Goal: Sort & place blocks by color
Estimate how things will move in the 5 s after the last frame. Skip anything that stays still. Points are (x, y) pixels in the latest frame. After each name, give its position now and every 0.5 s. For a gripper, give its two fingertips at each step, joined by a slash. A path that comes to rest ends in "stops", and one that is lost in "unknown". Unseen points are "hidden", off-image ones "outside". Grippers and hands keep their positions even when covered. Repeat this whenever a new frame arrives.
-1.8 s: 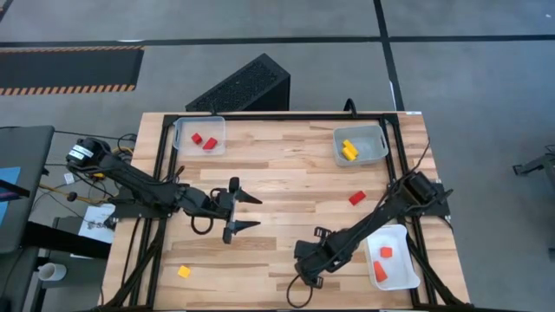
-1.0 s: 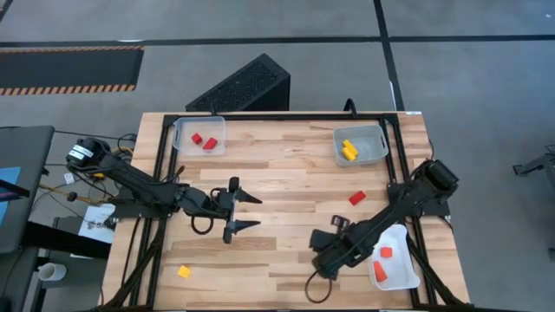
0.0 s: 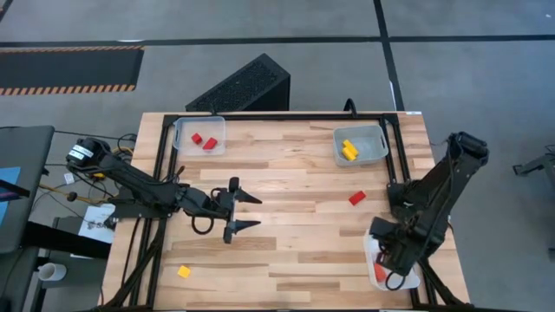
robot's right gripper: (381, 238)/(381, 237) (386, 252)/(386, 251) (394, 258)/(395, 257) (393, 261)/(397, 254) (401, 251)/(405, 241) (373, 218)/(375, 209) (360, 200)/(362, 187) (360, 198)/(362, 185) (357, 205)/(357, 193) (359, 207)/(359, 196) (348, 203)/(348, 199)

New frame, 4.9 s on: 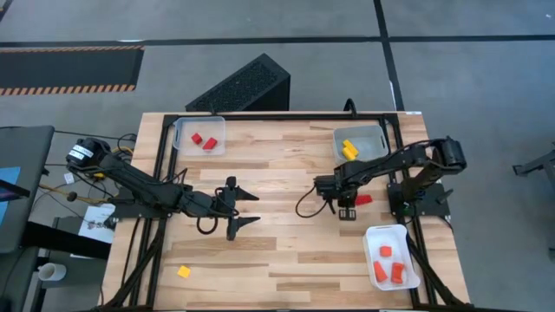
red block: (363, 199) (364, 199) (364, 200) (362, 200) (344, 198) (310, 192) (287, 193) (277, 193) (275, 195) (276, 196) (265, 181)
robot's left gripper: (260, 200)/(261, 217) (259, 200)/(260, 218) (259, 200)/(260, 218) (259, 200)/(260, 218) (259, 200)/(260, 218) (258, 196)/(261, 213) (262, 180)/(266, 197) (272, 178)/(278, 198) (278, 183)/(284, 201) (280, 191)/(282, 198) (275, 187)/(277, 192)
robot's right gripper: (346, 204)/(346, 199) (360, 206)/(361, 193) (365, 208)/(366, 193) (363, 207)/(363, 199) (349, 206)/(350, 200) (307, 201)/(308, 195) (284, 200)/(283, 194) (274, 202)/(273, 195) (272, 204)/(272, 197) (274, 206)/(273, 199) (276, 209)/(276, 196)

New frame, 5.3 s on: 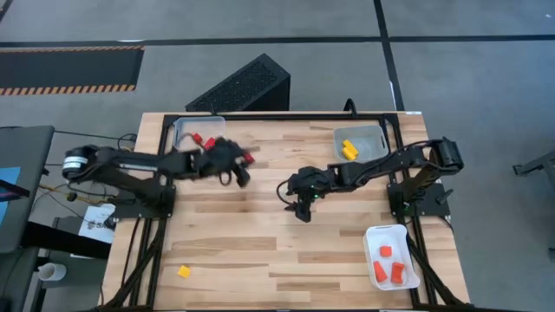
red block: (247, 159) (229, 150) (210, 141) hidden (204, 136) stops
robot's left gripper: (251, 156)/(254, 160) (217, 125)/(221, 127) (210, 132)/(215, 133) (206, 129)/(220, 136) (194, 175)/(201, 185) (176, 229)/(178, 242) (184, 255)/(184, 269) (187, 259)/(183, 280) (184, 260)/(176, 280) (183, 264)/(180, 271) (209, 246)/(208, 252)
robot's right gripper: (284, 210)/(286, 196) (284, 222)/(285, 207) (286, 228)/(288, 212) (288, 230)/(290, 213) (288, 233)/(290, 216) (288, 236)/(289, 219) stops

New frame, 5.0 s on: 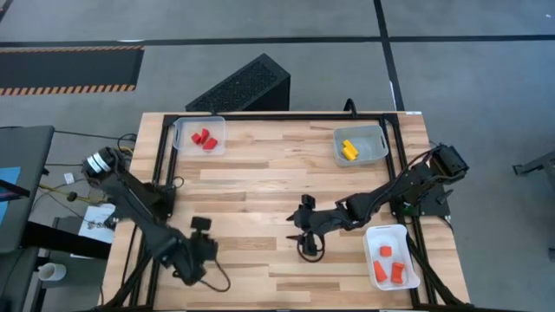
yellow block: hidden (236, 225) (251, 214) (254, 212) (257, 210) (259, 209) (259, 208) (259, 205) (259, 196) (261, 185) (272, 184)
robot's left gripper: (209, 246)/(208, 252) (238, 220)/(238, 226) (253, 208)/(253, 214) (261, 202)/(262, 208) (263, 205)/(263, 211) (264, 203)/(264, 210) (264, 203)/(264, 210) (262, 195)/(265, 210) (255, 189)/(260, 207) (250, 195)/(255, 209) (247, 197)/(251, 211)
robot's right gripper: (286, 238)/(287, 220) (277, 243)/(276, 226) (283, 222)/(277, 211) (282, 227)/(274, 217) (272, 214)/(266, 206) (261, 214)/(255, 206) (260, 213)/(255, 207) (259, 209)/(256, 206) (257, 202)/(255, 199) (257, 191)/(257, 188) (265, 190)/(266, 187)

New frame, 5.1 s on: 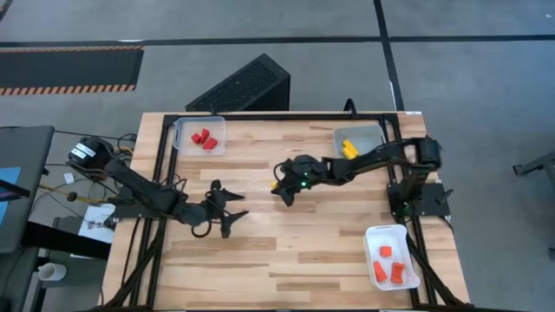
yellow block: (275, 185) hidden hidden hidden (371, 153) stops
robot's left gripper: (246, 198)/(249, 211) (243, 195)/(246, 207) (243, 195)/(246, 207) (243, 196)/(246, 208) (236, 181)/(237, 194) (223, 162)/(225, 170) (222, 159)/(223, 165) (210, 158)/(210, 161) (211, 166)/(211, 166) (205, 174)/(205, 174) (213, 183)/(213, 183)
robot's right gripper: (269, 191)/(271, 187) (315, 157)/(320, 154) (349, 151)/(355, 148) (346, 156)/(359, 148) (322, 175)/(327, 160) (327, 186)/(328, 167) (342, 178)/(341, 161) (352, 183)/(349, 167) (348, 184)/(346, 169) (348, 184)/(348, 175) (347, 184)/(347, 184)

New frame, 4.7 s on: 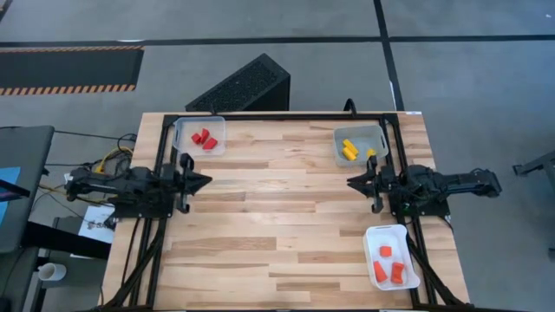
robot's left gripper: (211, 178)/(211, 178) (213, 187)/(213, 187) (213, 193)/(213, 193) stops

